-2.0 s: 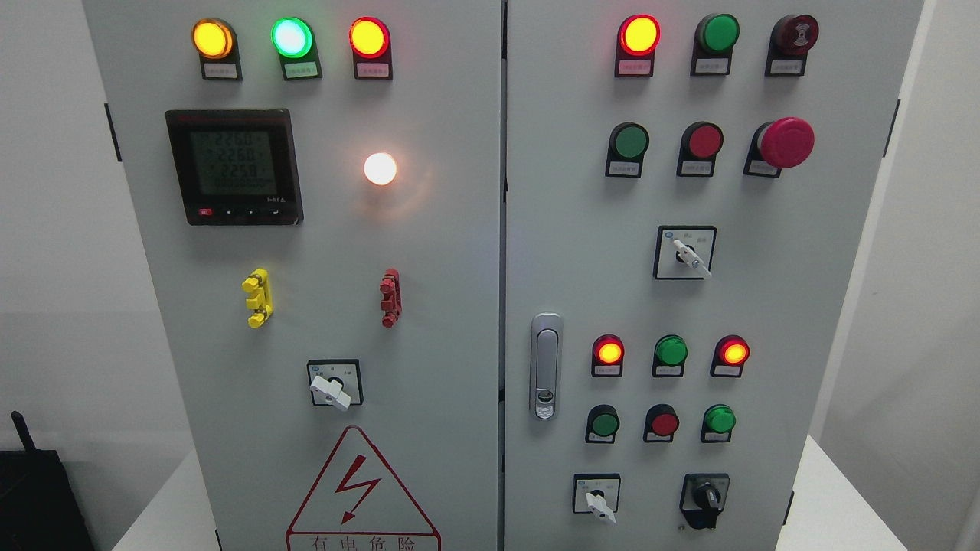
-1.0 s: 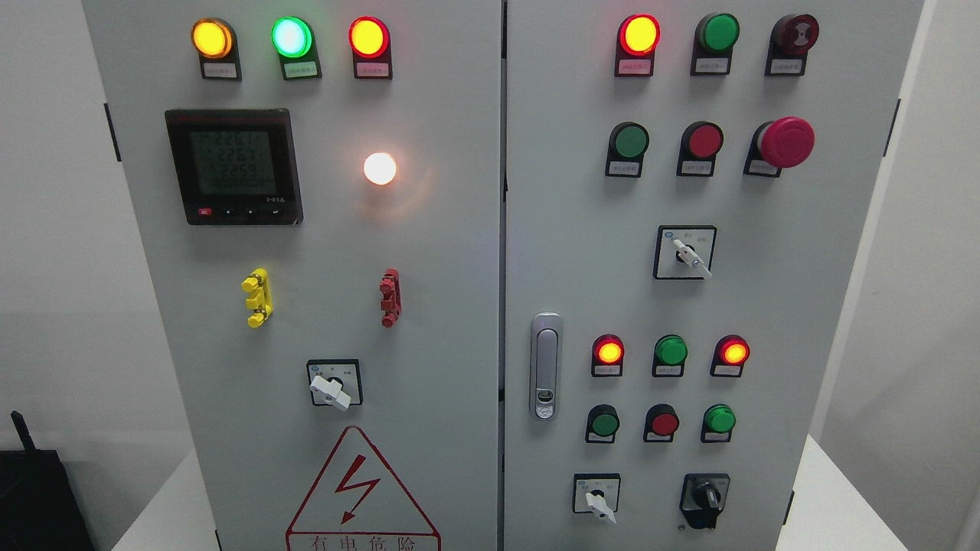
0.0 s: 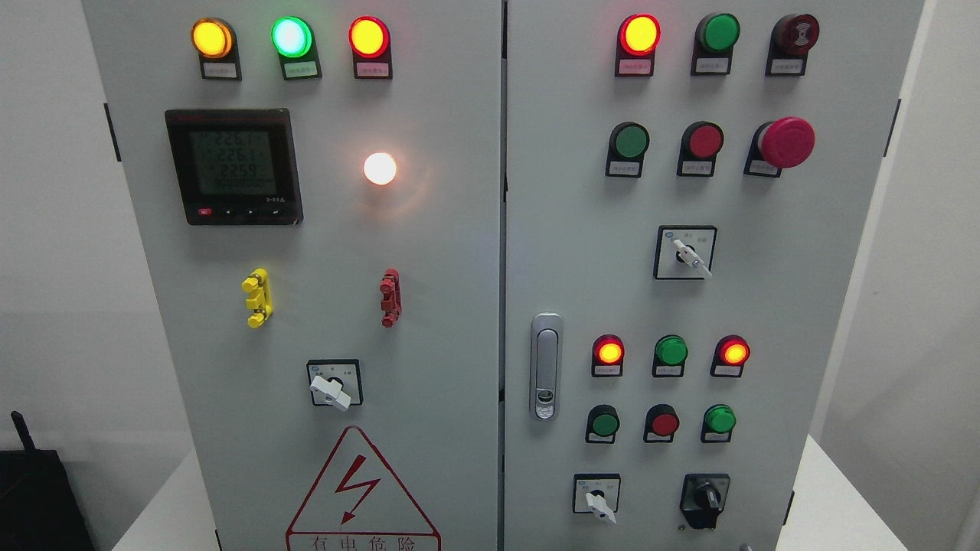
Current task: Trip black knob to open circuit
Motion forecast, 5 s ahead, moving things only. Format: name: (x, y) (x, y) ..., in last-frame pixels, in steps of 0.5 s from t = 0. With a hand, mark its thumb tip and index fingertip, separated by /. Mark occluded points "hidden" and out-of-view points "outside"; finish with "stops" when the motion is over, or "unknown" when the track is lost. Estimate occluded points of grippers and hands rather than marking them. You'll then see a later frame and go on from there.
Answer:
robot hand: (738, 549)/(744, 546) (735, 549)/(740, 539) (731, 549)/(736, 533) (723, 549)/(727, 528) (716, 549)/(720, 524) (711, 549)/(716, 523) (709, 549)/(713, 521) (708, 549)/(711, 519) (704, 549)/(707, 520) stops

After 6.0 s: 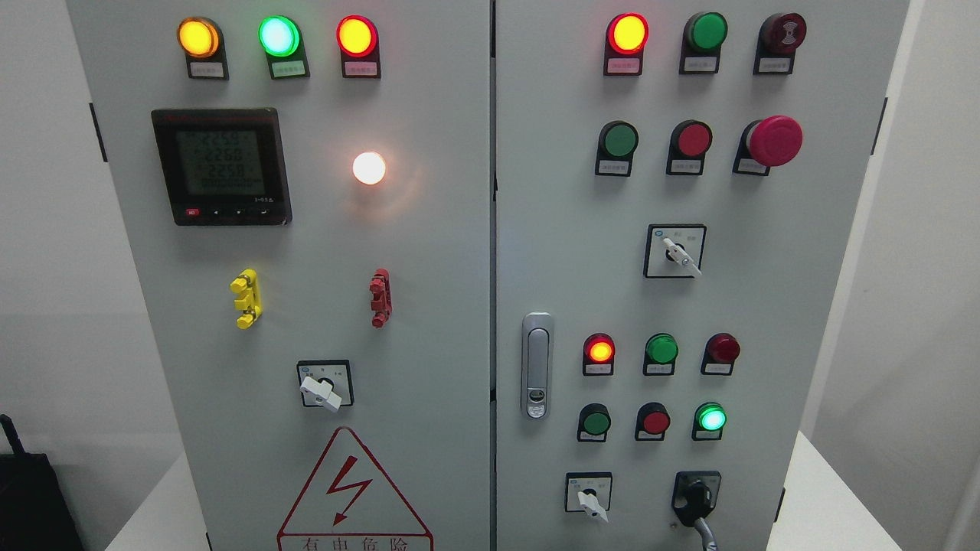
robot hand: (695, 549)/(698, 522) (695, 549)/(698, 522) (695, 549)/(698, 522) (699, 549)/(702, 522) (703, 549)/(706, 521) (707, 549)/(710, 519) (713, 549)/(716, 517) (719, 549)/(722, 520) (724, 549)/(727, 530) (724, 549)/(727, 539) outside

